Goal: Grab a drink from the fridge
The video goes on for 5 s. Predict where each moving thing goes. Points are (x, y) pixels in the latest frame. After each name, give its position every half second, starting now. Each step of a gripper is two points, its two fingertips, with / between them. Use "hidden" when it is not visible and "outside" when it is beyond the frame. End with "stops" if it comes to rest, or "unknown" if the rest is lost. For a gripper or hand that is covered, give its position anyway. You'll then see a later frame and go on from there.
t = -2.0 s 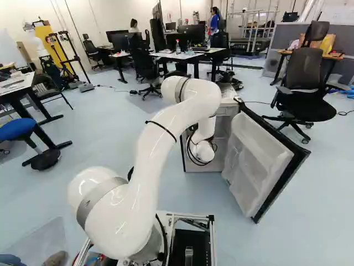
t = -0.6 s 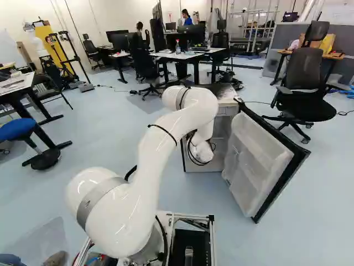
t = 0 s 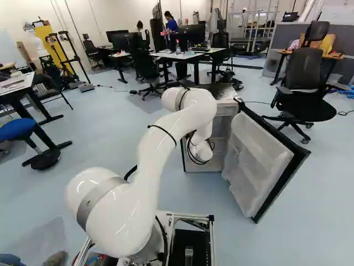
black gripper with orange fingertips: (191, 133)/(211, 133) (191, 133)/(211, 133) (191, 133)/(211, 133) (191, 133)/(211, 133) (191, 133)/(211, 133) (190, 133)/(210, 133) (190, 132)/(209, 132) (190, 131)/(207, 131) (191, 131)/(205, 131) (194, 131)/(201, 131) (194, 129)/(201, 129)

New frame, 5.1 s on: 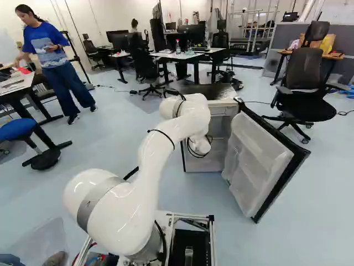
black gripper with orange fingertips: (194, 129)/(201, 129) (195, 129)/(202, 129) (197, 130)/(204, 130) (199, 129)/(207, 129) (200, 129)/(208, 129) (201, 129)/(209, 129) (201, 129)/(210, 129) (200, 128)/(209, 128) (199, 126)/(208, 126) (198, 123)/(207, 123) (198, 119)/(207, 119)

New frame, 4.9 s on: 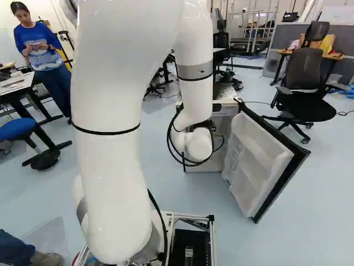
red soda can: hidden hidden hidden (200, 104) (200, 100) (200, 97) hidden hidden hidden hidden hidden
black gripper with orange fingertips: (198, 120)/(207, 120) (197, 115)/(206, 115) (196, 110)/(205, 110) (196, 105)/(205, 105) (196, 100)/(205, 100) (195, 97)/(204, 97) (195, 95)/(204, 95) (195, 94)/(203, 94) stops

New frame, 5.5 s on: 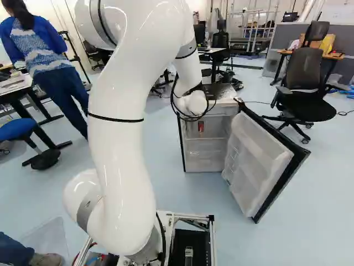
black gripper with orange fingertips: (194, 92)/(202, 92) (191, 92)/(206, 92) (189, 92)/(209, 92) (187, 93)/(211, 93) (186, 93)/(212, 93) (188, 93)/(213, 93) (192, 93)/(220, 93) (201, 92)/(230, 92) (210, 90)/(240, 90) (222, 89)/(252, 91) (235, 88)/(265, 92)

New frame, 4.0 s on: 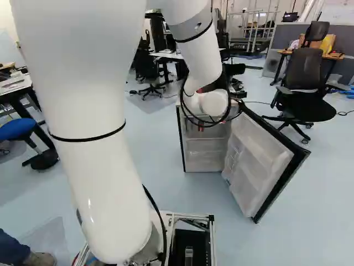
black mini fridge door with white lining: (261, 162) (261, 162) (261, 162) (261, 162) (261, 162) (261, 162) (261, 162) (261, 162) (261, 162) (256, 163) (248, 163)
black gripper with orange fingertips: (210, 90)/(240, 90) (222, 89)/(252, 91) (235, 88)/(265, 92) (250, 89)/(280, 97) (265, 92)/(295, 104) (274, 98)/(302, 113) (275, 104)/(302, 121) (271, 110)/(299, 126) (268, 115)/(296, 132) (264, 123)/(289, 139) (261, 127)/(286, 142)

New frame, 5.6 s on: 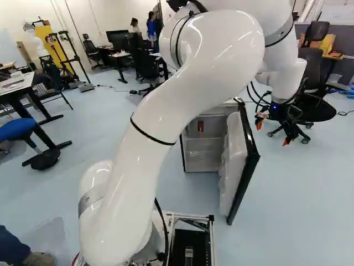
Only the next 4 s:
black mini fridge door with white lining: (238, 163) (232, 162) (228, 162) (227, 162) (224, 162) (221, 161) (219, 160) (218, 158) (216, 157)
black gripper with orange fingertips: (258, 130)/(283, 146) (254, 133)/(279, 149) (251, 136)/(277, 152) (248, 139)/(276, 155) (245, 140)/(274, 154) (239, 141)/(270, 153) (233, 140)/(264, 149) (228, 138)/(259, 143) (223, 136)/(253, 137)

